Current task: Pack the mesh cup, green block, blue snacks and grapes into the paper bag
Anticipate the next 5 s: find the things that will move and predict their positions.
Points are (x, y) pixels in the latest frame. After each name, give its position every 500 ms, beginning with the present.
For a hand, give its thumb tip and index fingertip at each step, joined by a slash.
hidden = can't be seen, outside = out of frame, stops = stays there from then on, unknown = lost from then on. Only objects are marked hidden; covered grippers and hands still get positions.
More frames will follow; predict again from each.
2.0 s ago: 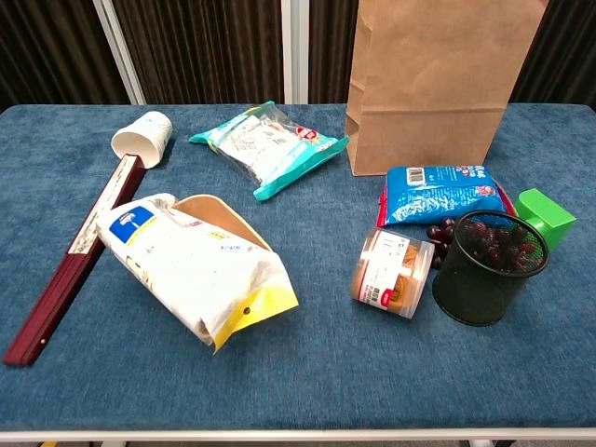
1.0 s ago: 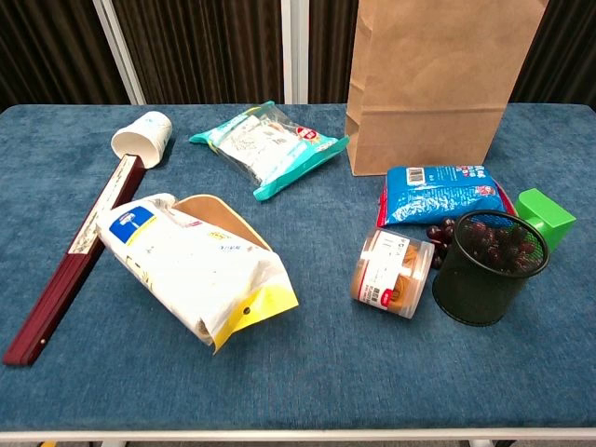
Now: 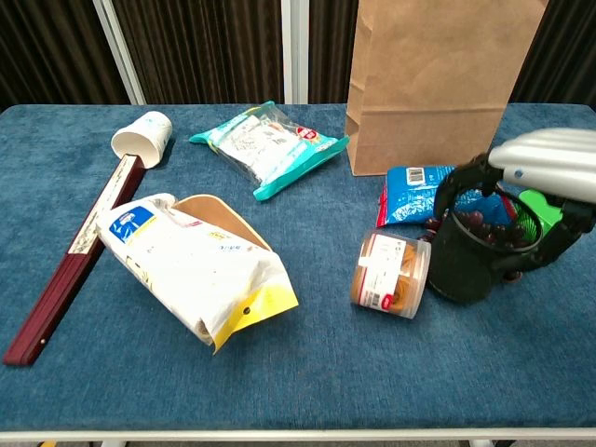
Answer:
black mesh cup: (481, 243) (506, 3) hidden hidden hidden hidden hidden hidden hidden hidden hidden
green block: (541, 223) (541, 223) (541, 223) (541, 223) (541, 223) (541, 223) (541, 223) (541, 223) (541, 223) (541, 223) (545, 206)
brown paper bag: (436, 82) (436, 82) (436, 82) (436, 82) (437, 82) (435, 82) (423, 81) stops
silver and black robot hand: (495, 266)/(438, 215) outside outside outside outside outside outside outside (594, 200)/(572, 111) (568, 235)/(509, 156) (549, 230)/(514, 194)

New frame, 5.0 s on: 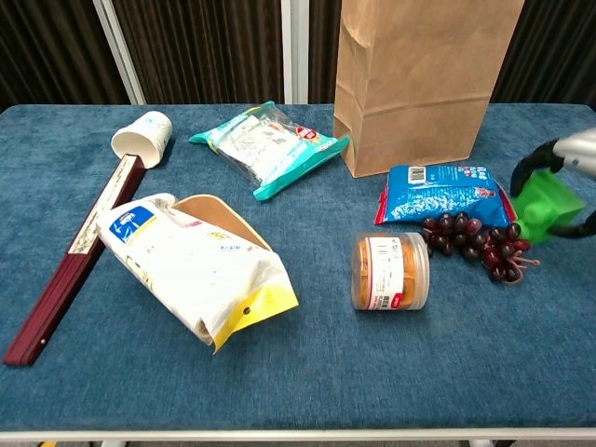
blue snack packet: (444, 196) (444, 196) (444, 196) (444, 196) (444, 196) (444, 196) (444, 196) (444, 196) (442, 195) (435, 192) (445, 102)
silver and black robot hand: (549, 230)/(514, 194) outside outside outside outside outside outside (545, 195)/(488, 112) (500, 204)/(453, 134) (479, 220)/(434, 165) (495, 128)/(455, 73)

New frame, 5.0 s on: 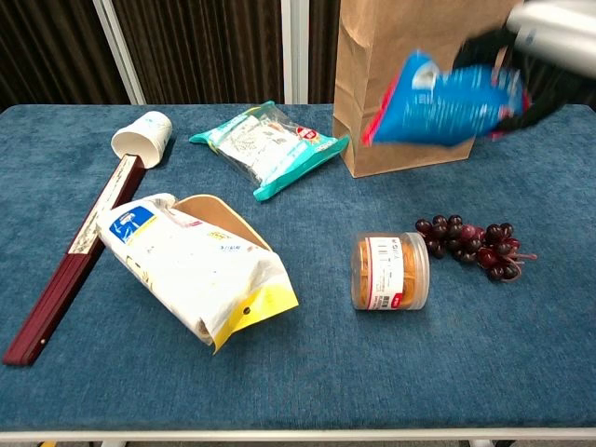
blue snack packet: (445, 102) hidden hidden hidden hidden (447, 1) hidden hidden hidden hidden hidden

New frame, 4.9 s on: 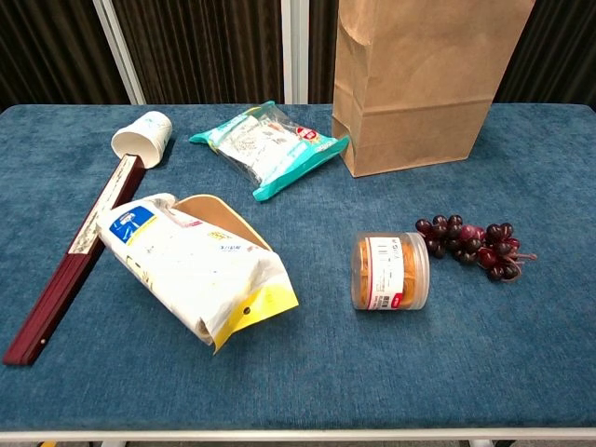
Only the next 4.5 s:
bunch of purple grapes: (472, 245) (472, 245) (471, 244) (468, 239) (479, 120) hidden hidden hidden hidden hidden
silver and black robot hand: outside (552, 179)/(463, 60) (474, 246)/(416, 180) (459, 231)/(427, 195) outside outside outside outside outside outside

